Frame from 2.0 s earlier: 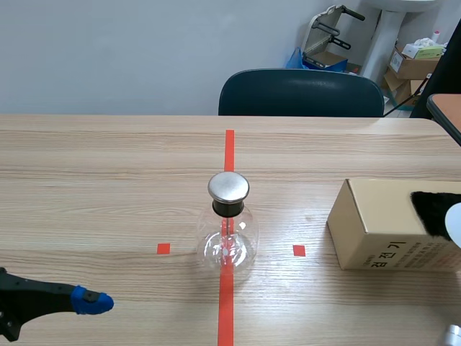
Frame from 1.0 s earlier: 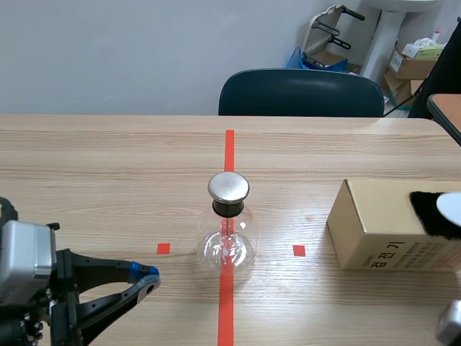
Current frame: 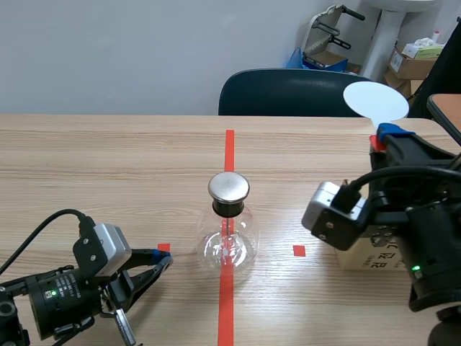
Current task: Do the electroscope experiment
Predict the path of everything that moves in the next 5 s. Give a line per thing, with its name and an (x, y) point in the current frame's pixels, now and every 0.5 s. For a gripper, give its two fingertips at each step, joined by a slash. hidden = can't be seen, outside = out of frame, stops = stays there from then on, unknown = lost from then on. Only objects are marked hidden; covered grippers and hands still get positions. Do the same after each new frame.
white paddle with red handle: (377, 111) (358, 139) (340, 166) (326, 169) (325, 169) stops
robot's left gripper: (170, 258)/(170, 258) (181, 266)/(181, 266) (182, 266)/(182, 266) (182, 263)/(182, 263) (189, 259)/(189, 259) stops
robot's right gripper: (381, 138)/(381, 137) (342, 167)/(343, 167) (341, 195)/(341, 194) (325, 194)/(326, 193) stops

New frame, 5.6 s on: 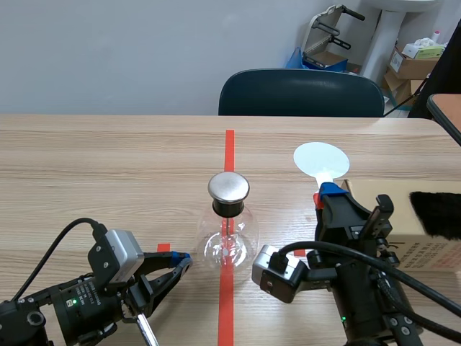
white paddle with red handle: (322, 169) (326, 146) (280, 149) (238, 167) (228, 181) (268, 167) (321, 158) (336, 160) (266, 168) (231, 179) (227, 181)
robot's right gripper: (325, 194)/(325, 193) (328, 173)/(328, 172) (287, 177)/(287, 177) (253, 195)/(253, 195) (244, 207)/(244, 206) (256, 200)/(256, 199) (331, 179)/(331, 179) (345, 179)/(345, 178) (271, 193)/(271, 192) (245, 207)/(245, 206) (243, 208)/(243, 207)

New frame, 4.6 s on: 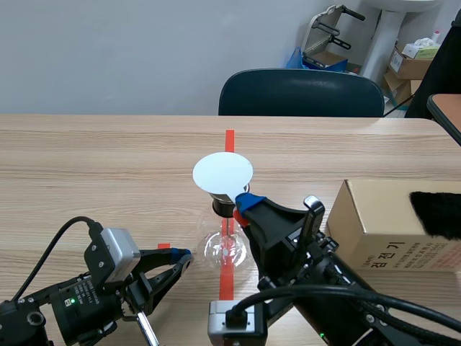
white paddle with red handle: (226, 182) (227, 181) (304, 163) (346, 157) (366, 159) (378, 159) (367, 159) (329, 159) (257, 170) (234, 179) (234, 179)
robot's right gripper: (243, 208)/(243, 207) (243, 208)/(243, 207) (302, 184)/(302, 183) (373, 181)/(373, 180) (373, 181)/(373, 181) (373, 181)/(373, 181) (372, 181)/(372, 180) (326, 181)/(326, 180) (266, 197)/(266, 196) (250, 205)/(250, 204) (250, 205)/(250, 204)

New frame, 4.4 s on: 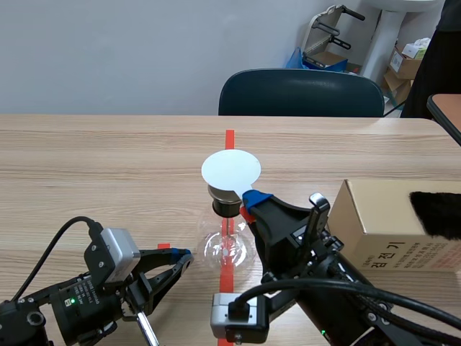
white paddle with red handle: (234, 179) (234, 179) (234, 179) (234, 179) (234, 179) (234, 179) (238, 177) (247, 173) (256, 169) (333, 157) (358, 158)
robot's right gripper: (250, 205)/(250, 204) (250, 205)/(250, 204) (250, 205)/(250, 204) (250, 205)/(250, 204) (250, 205)/(250, 204) (250, 205)/(250, 204) (250, 205)/(250, 204) (250, 205)/(250, 204) (255, 202)/(256, 201) (341, 180)/(341, 179) (364, 180)/(364, 180)

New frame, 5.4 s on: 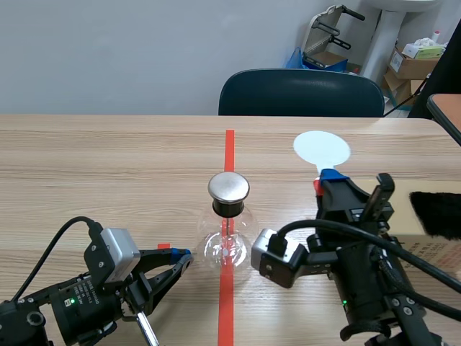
white paddle with red handle: (323, 158) (277, 170) (232, 183) (264, 177) (317, 166) (347, 159) (288, 169) (238, 178) (227, 182) (250, 175) (328, 157)
robot's right gripper: (325, 181)/(326, 180) (256, 202)/(256, 201) (239, 211)/(239, 210) (240, 211)/(240, 210) (302, 184)/(302, 184) (357, 180)/(358, 179) (297, 186)/(297, 185) (249, 205)/(249, 204) (243, 209)/(243, 208) (260, 199)/(260, 199) (330, 181)/(331, 180)

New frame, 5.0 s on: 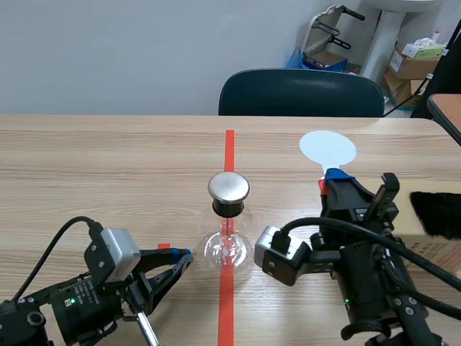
white paddle with red handle: (328, 157) (338, 157) (341, 157) (341, 157) (341, 157) (341, 157) (344, 160) (367, 174) (403, 187) (395, 216) (391, 219)
robot's left gripper: (190, 256)/(190, 256) (190, 254)/(190, 254) (191, 256)/(191, 256) (191, 256)/(191, 256) (191, 256)/(191, 256) (191, 256)/(191, 256) (186, 251)/(186, 251) (156, 245)/(166, 266) (121, 248)/(135, 306) (95, 239)/(105, 304) (99, 237)/(107, 311)
robot's right gripper: (330, 181)/(331, 180) (342, 180)/(342, 179) (341, 180)/(342, 179) (341, 180)/(341, 179) (341, 180)/(341, 179) (341, 180)/(341, 179) (341, 180)/(341, 179) (383, 205)/(383, 204) (413, 213)/(414, 212) (401, 244)/(401, 243) (399, 244)/(399, 244)

